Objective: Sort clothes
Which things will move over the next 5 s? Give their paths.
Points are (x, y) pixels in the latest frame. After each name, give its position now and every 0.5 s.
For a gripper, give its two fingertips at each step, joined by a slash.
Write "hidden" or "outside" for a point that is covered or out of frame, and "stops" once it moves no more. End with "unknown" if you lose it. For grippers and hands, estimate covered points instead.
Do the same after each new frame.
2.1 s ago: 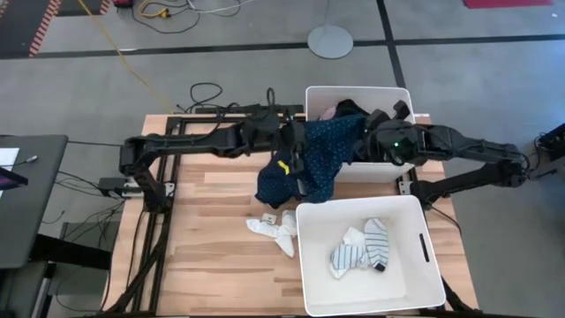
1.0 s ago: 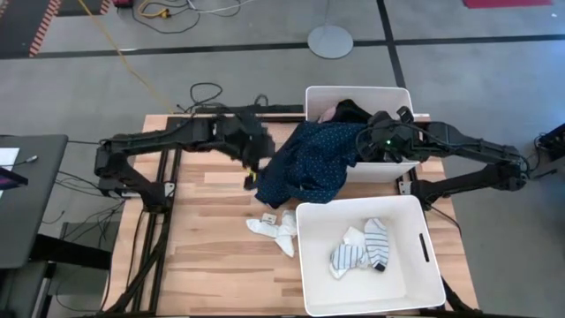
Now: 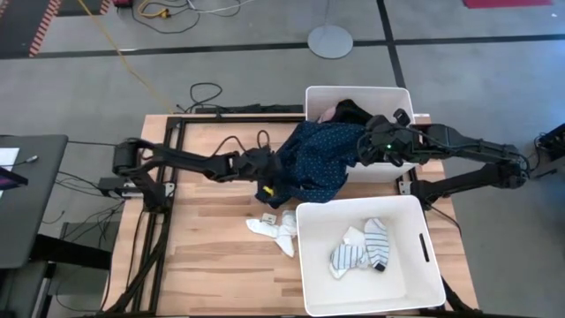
navy dotted shirt: (311, 163) (312, 164) (311, 168) (313, 167) (315, 163) (315, 165) (313, 168) (314, 166) (316, 163) (322, 158) (325, 156)
robot's left gripper: (287, 164)/(292, 183) (292, 181)/(292, 182) (295, 160)/(295, 160) (330, 112)/(330, 112) (337, 93)/(337, 93) (334, 121)/(333, 122) (330, 136)/(330, 138) (329, 128)/(326, 140) (324, 124)/(320, 138) (310, 131)/(304, 147) (269, 159)/(263, 175)
robot's right gripper: (364, 131)/(367, 128) (362, 133)/(365, 130) (358, 131)/(361, 128) (363, 127)/(366, 124) (357, 156)/(363, 140) (343, 167)/(346, 151) (336, 164)/(339, 150) (337, 154)/(337, 153) (347, 134)/(348, 133) (364, 118)/(364, 117) (361, 127)/(362, 126)

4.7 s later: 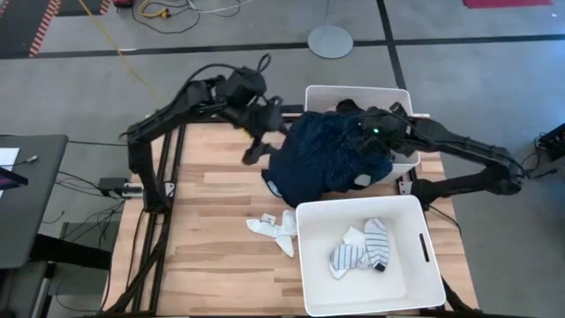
robot's left gripper: (294, 138)/(288, 155) (265, 168)/(260, 183) (277, 169)/(275, 184) (282, 167)/(283, 186) (301, 166)/(303, 184) (301, 191)/(301, 191) (289, 174)/(289, 174) (308, 148)/(308, 148) (337, 114)/(337, 114) (333, 120)/(333, 122) (329, 119)/(329, 134)
robot's right gripper: (367, 119)/(368, 119) (359, 131)/(360, 130) (359, 135)/(360, 134) (357, 135)/(359, 134) (354, 137)/(356, 136) (354, 138)/(356, 136) (349, 134)/(354, 129) (353, 138)/(360, 128) (355, 149)/(361, 138) (359, 155)/(366, 143) (353, 168)/(358, 155)

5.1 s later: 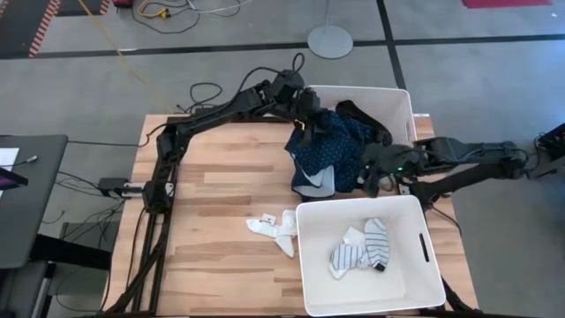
robot's left gripper: (329, 119)/(329, 134) (323, 127)/(321, 142) (312, 128)/(309, 143) (290, 152)/(285, 168) (284, 185)/(277, 202) (276, 214)/(269, 230) (274, 239)/(267, 255) (273, 241)/(269, 257) (275, 233)/(273, 250) (279, 188)/(285, 204) (288, 178)/(292, 195)
robot's right gripper: (350, 170)/(355, 157) (340, 159)/(343, 153) (344, 149)/(344, 149) (369, 115)/(369, 115) (382, 114)/(383, 114) (378, 134)/(378, 133) (376, 146)/(376, 146) (369, 139)/(372, 137) (374, 135)/(380, 131) (370, 137)/(376, 133) (367, 140)/(373, 135)

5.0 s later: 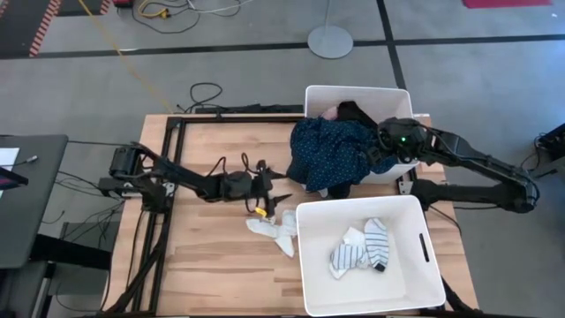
robot's left gripper: (288, 178)/(292, 195) (295, 168)/(303, 185) (304, 184)/(304, 184) (296, 173)/(296, 173) (309, 154)/(309, 154) (329, 142)/(329, 142) (340, 134)/(340, 134) (342, 136)/(342, 136) (341, 144)/(341, 144) (329, 135)/(329, 147) (287, 165)/(284, 178)
robot's right gripper: (367, 140)/(373, 135) (364, 142)/(370, 138) (362, 147)/(367, 142) (360, 150)/(365, 144) (357, 148)/(362, 142) (361, 142)/(366, 136) (351, 150)/(357, 138) (331, 154)/(337, 140) (326, 144)/(328, 140) (352, 133)/(352, 133) (366, 131)/(367, 131)

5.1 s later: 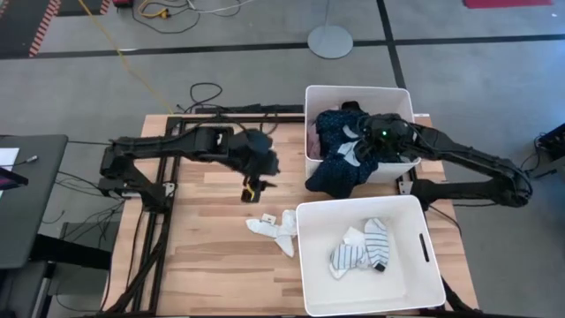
navy dotted shirt: (344, 151) (347, 151) (351, 150) (352, 148) (352, 146) (353, 145) stops
robot's left gripper: (280, 172)/(278, 185) (274, 198)/(270, 211) (258, 219)/(254, 231) (251, 227)/(246, 239) (254, 230)/(249, 242) stops
robot's right gripper: (365, 131)/(365, 131) (367, 131)/(367, 131) (365, 142)/(366, 141) (365, 143)/(367, 141) (367, 135)/(372, 132) (365, 156)/(368, 151) (361, 190)/(362, 176) (357, 187)/(358, 174) (359, 175)/(361, 162) (363, 170)/(365, 161) (361, 165)/(362, 165)

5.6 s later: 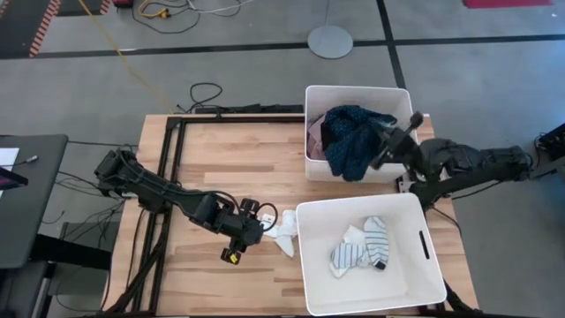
robot's left gripper: (258, 231)/(253, 243) (258, 231)/(253, 243) (257, 232)/(253, 244) (255, 236)/(250, 249) (252, 240)/(247, 253) (251, 240)/(246, 253) (252, 239)/(247, 252) (255, 240)/(250, 252) (257, 238)/(254, 250) (262, 229)/(260, 240) (265, 227)/(263, 238)
robot's right gripper: (371, 124)/(371, 124) (395, 95)/(395, 95) (368, 121)/(369, 120) (358, 139)/(359, 138) (354, 150)/(356, 148) (352, 147)/(356, 143) (357, 155)/(363, 144) (358, 178)/(358, 163) (356, 224)/(351, 207) (350, 247)/(343, 230) (344, 266)/(336, 249)

